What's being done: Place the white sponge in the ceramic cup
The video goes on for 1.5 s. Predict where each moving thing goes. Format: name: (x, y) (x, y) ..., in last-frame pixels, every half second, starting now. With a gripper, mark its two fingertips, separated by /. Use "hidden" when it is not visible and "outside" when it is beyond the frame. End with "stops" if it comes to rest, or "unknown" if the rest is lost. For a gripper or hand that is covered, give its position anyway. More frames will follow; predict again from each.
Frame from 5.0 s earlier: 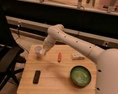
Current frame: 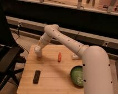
white sponge: (37, 49) (37, 49) (37, 49) (34, 48)
robot's right gripper: (42, 48)/(41, 47) (41, 48)/(41, 47) (42, 48)/(40, 47) (40, 50)/(32, 44)

